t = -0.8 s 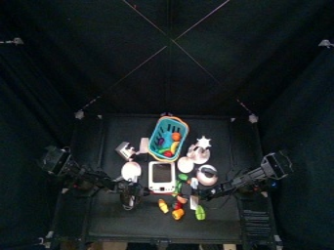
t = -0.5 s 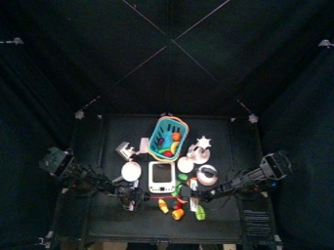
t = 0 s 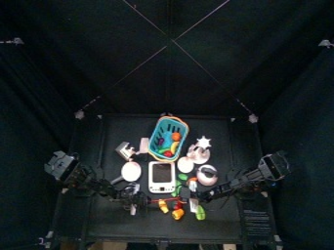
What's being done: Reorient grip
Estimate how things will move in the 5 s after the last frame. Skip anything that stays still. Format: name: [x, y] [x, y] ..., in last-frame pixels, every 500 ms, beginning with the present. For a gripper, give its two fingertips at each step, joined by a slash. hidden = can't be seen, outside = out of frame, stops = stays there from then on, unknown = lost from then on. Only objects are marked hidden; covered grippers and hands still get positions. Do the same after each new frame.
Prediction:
thin red stick: [165, 200] [165, 200] [165, 196] [164, 195] [163, 189] [163, 188] [163, 187] [163, 187] [163, 188] [163, 189] [163, 195]
robot's left gripper: [153, 203]/[152, 206] [154, 199]/[153, 203] [154, 196]/[153, 200] [151, 194]/[150, 197] [151, 187]/[150, 191] [151, 185]/[151, 188] [151, 185]/[151, 188] [151, 185]/[151, 188] [151, 185]/[151, 189] [150, 188]/[150, 192] [150, 192]/[149, 196]
robot's right gripper: [177, 196]/[177, 195] [177, 199]/[177, 196] [178, 200]/[178, 191] [187, 203]/[187, 195] [177, 212]/[179, 203] [164, 215]/[170, 205] [161, 217]/[168, 208] [161, 220]/[167, 212] [163, 218]/[168, 210] [171, 210]/[175, 201] [179, 205]/[182, 195]

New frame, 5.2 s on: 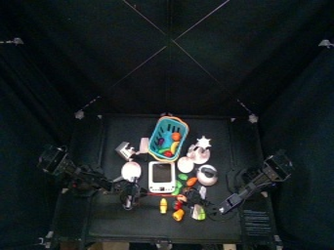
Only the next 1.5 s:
thin red stick: [163, 195] [163, 196] [162, 199] [161, 202]
robot's right gripper: [180, 203]/[183, 193] [177, 201]/[179, 191] [175, 200]/[177, 195] [175, 201]/[176, 199]

